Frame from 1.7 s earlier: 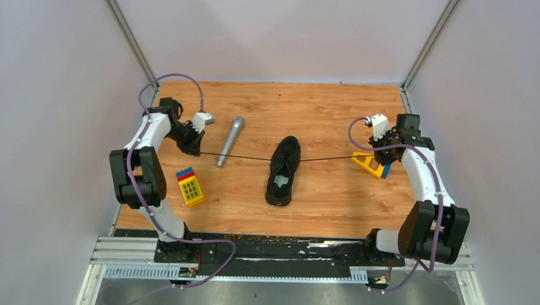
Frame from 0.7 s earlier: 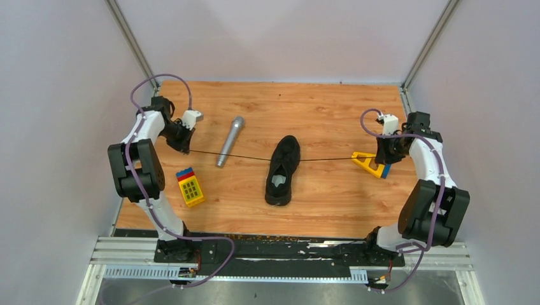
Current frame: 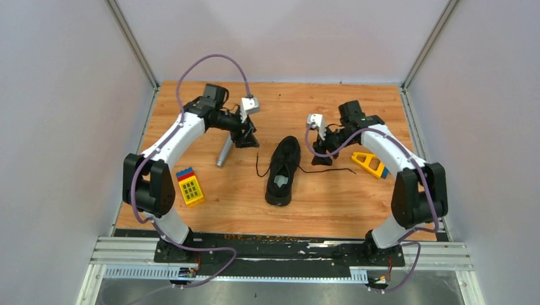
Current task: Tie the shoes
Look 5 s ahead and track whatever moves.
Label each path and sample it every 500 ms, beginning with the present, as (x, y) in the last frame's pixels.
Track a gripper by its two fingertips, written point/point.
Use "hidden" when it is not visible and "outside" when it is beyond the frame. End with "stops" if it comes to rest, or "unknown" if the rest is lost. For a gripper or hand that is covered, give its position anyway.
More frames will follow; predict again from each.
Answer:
robot's left gripper: (256, 132)/(259, 145) (275, 154)/(272, 166) (271, 161)/(271, 161) (254, 156)/(254, 156) (247, 152)/(247, 152) (247, 141)/(253, 148) (275, 128)/(282, 134) (272, 137)/(279, 142) (268, 137)/(274, 144) (271, 133)/(277, 142) (286, 126)/(288, 139)
robot's right gripper: (313, 163)/(315, 152) (299, 173)/(299, 163) (300, 170)/(300, 169) (312, 164)/(312, 164) (317, 166)/(318, 165) (313, 161)/(316, 157) (301, 136)/(309, 132) (297, 143)/(302, 144) (296, 149)/(299, 149) (296, 137)/(296, 137) (293, 126)/(293, 126)

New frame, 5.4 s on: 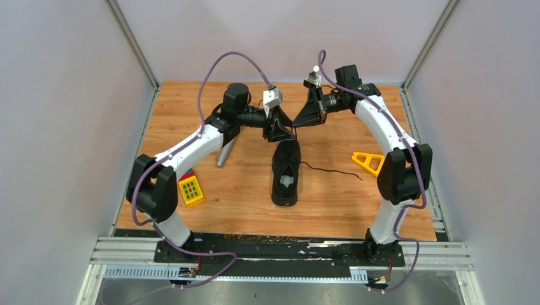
robot's left gripper: (296, 127)/(296, 137) (299, 127)/(299, 127) (291, 126)/(291, 126) (281, 141)/(281, 141) (278, 135)/(278, 135) (279, 139)/(279, 139) (279, 137)/(279, 137) (280, 137)/(280, 137) (280, 135)/(280, 135) (248, 129)/(254, 134) (282, 137)/(286, 156)
robot's right gripper: (293, 124)/(293, 124) (295, 124)/(295, 127) (311, 143)/(318, 151) (297, 152)/(303, 151) (276, 147)/(284, 140) (272, 141)/(277, 140) (275, 149)/(279, 149) (272, 149)/(278, 148) (273, 145)/(273, 145) (278, 145)/(278, 144) (282, 147)/(282, 147)

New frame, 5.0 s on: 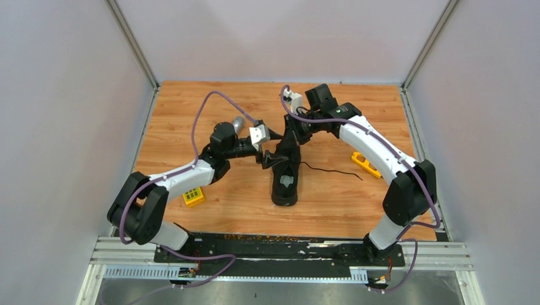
robot's left gripper: (284, 138)/(288, 157) (291, 143)/(294, 154) (292, 152)/(292, 154) (292, 156)/(292, 156) (294, 157)/(294, 157) (294, 161)/(294, 161) (294, 156)/(294, 156) (293, 156)/(293, 156) (293, 156)/(293, 156) (295, 158)/(295, 158) (299, 162)/(299, 162)
robot's right gripper: (282, 146)/(282, 146) (287, 139)/(288, 139) (287, 138)/(287, 138) (288, 137)/(288, 137) (292, 134)/(295, 134) (303, 135)/(308, 134) (315, 163)/(326, 171) (315, 163)/(323, 172) (315, 171)/(316, 172) (316, 136)/(316, 136) (300, 128)/(301, 128)

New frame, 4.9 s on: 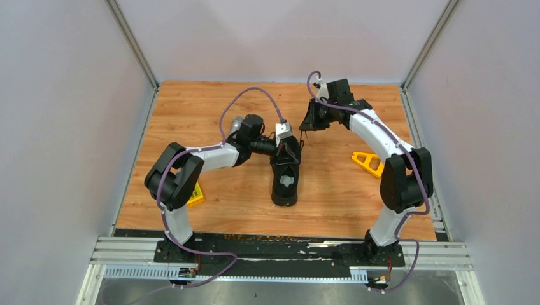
robot's right gripper: (301, 128)/(301, 128) (294, 135)/(295, 135) (290, 146)/(290, 146) (294, 176)/(294, 175) (304, 197)/(300, 184) (286, 170)/(289, 161) (285, 167)/(290, 164) (288, 165)/(293, 164) (291, 166)/(293, 165) (310, 195)/(311, 192) (306, 173)/(309, 164)

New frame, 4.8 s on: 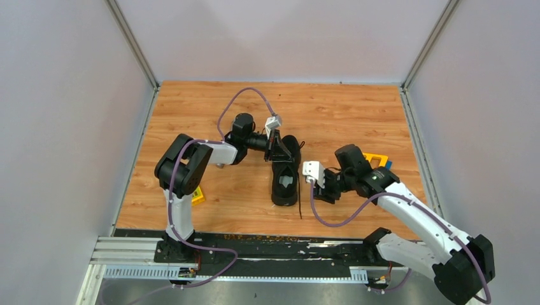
robot's right gripper: (313, 198)/(314, 187) (301, 163)/(303, 159) (294, 157)/(295, 153) (291, 157)/(293, 153) (287, 157)/(288, 154) (286, 158)/(286, 157) stops

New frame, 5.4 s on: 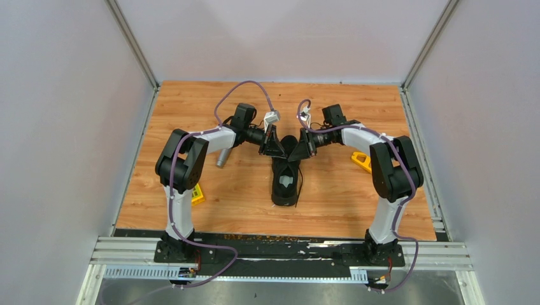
robot's right gripper: (288, 160)/(288, 159) (288, 157)/(288, 157) (286, 157)/(287, 157) (288, 156)/(288, 156) (292, 155)/(292, 155) (291, 154)/(292, 154) (294, 152)/(294, 151) (294, 160)/(296, 159) (296, 165)/(303, 161) (303, 157)/(306, 156) (297, 152)/(299, 152)

